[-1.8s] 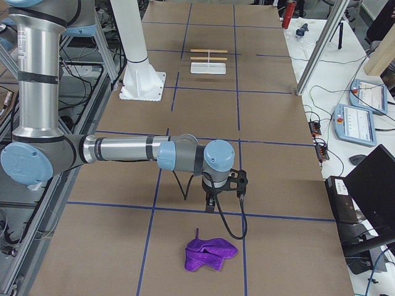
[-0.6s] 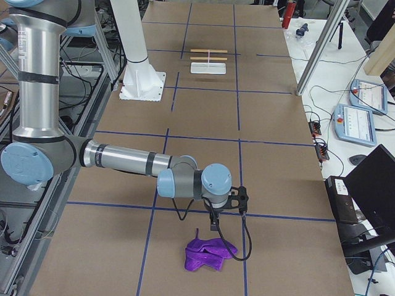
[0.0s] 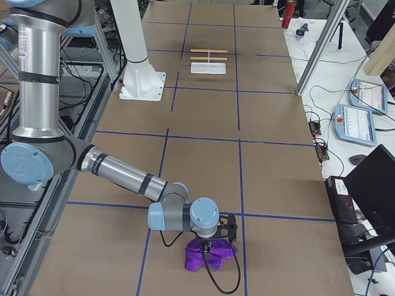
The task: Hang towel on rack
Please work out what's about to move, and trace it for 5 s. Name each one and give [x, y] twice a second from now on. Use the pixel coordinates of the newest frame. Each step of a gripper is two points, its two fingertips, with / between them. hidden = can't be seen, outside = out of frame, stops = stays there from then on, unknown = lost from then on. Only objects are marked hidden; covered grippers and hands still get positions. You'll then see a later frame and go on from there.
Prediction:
purple towel: [209, 253] [209, 253] [209, 253] [215, 241] [223, 225] [231, 209] [236, 174] [239, 130] [241, 87] [236, 59] [228, 48]
robot's left gripper: outside outside outside outside outside outside outside outside outside/[238, 1] [242, 4]/[244, 3] [239, 19]/[245, 16]
robot's right gripper: [207, 227]/[206, 250] [197, 237]/[196, 260] [193, 241]/[192, 264] [194, 252]/[193, 261] [199, 248]/[199, 249] [223, 214]/[224, 216] [255, 165]/[255, 166] [261, 105]/[261, 106] [247, 74]/[247, 74] [236, 54]/[236, 55] [227, 41]/[227, 41]

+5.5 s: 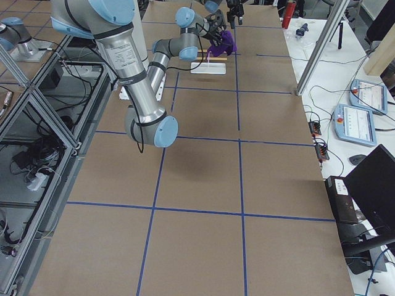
robot's left gripper: [232, 31]/[240, 26] [227, 35]/[236, 31] [226, 39]/[235, 34] [227, 41]/[237, 36] [229, 43]/[236, 40] [231, 43]/[233, 42] [232, 42]/[232, 42] [232, 42]/[232, 42] [232, 38]/[232, 38] [226, 31]/[226, 30] [223, 38]/[223, 37]
robot's right gripper: [222, 39]/[223, 39] [222, 39]/[222, 39] [221, 38]/[222, 39] [221, 38]/[221, 38] [220, 38]/[221, 39] [220, 37]/[220, 38] [218, 35]/[219, 37] [216, 30]/[220, 42] [215, 34]/[220, 50] [216, 52]/[220, 67] [224, 66]/[226, 79]

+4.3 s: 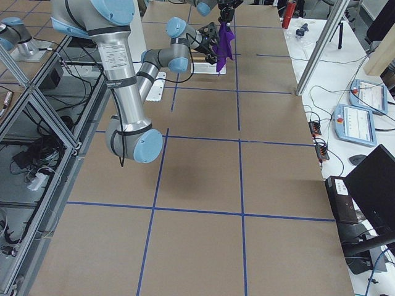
purple towel: [223, 44] [222, 47] [220, 49] [219, 50] [217, 50] [215, 48] [215, 48] [215, 53] [215, 58] stops
robot's left gripper: [228, 32]/[228, 32] [223, 36]/[223, 36] [223, 35]/[223, 35] [223, 37]/[223, 37] [221, 33]/[221, 33] [220, 30]/[220, 30] [220, 29]/[220, 30] [220, 31]/[219, 32] [220, 28]/[217, 32] [224, 16]/[221, 22] [231, 0]/[228, 8]
robot's right gripper: [215, 45]/[218, 61] [222, 62]/[224, 76] [228, 71]/[230, 84] [227, 81]/[231, 93] [227, 97]/[233, 108] [231, 114]/[238, 127] [230, 123]/[237, 138] [228, 128]/[233, 144] [220, 141]/[225, 158] [219, 151]/[222, 169] [216, 158]/[217, 177]

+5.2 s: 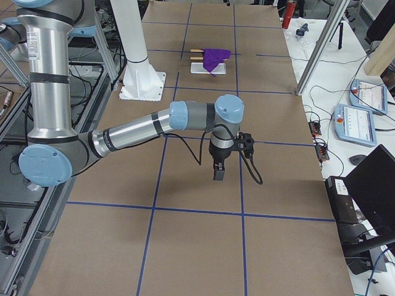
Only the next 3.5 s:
robot's left gripper: outside/[229, 5] outside outside stops
robot's right gripper: [215, 159]/[216, 179] [214, 165]/[215, 187] [212, 176]/[212, 199] [207, 191]/[207, 214] [215, 192]/[213, 216] [226, 186]/[223, 208] [224, 189]/[222, 210] [224, 189]/[221, 211]

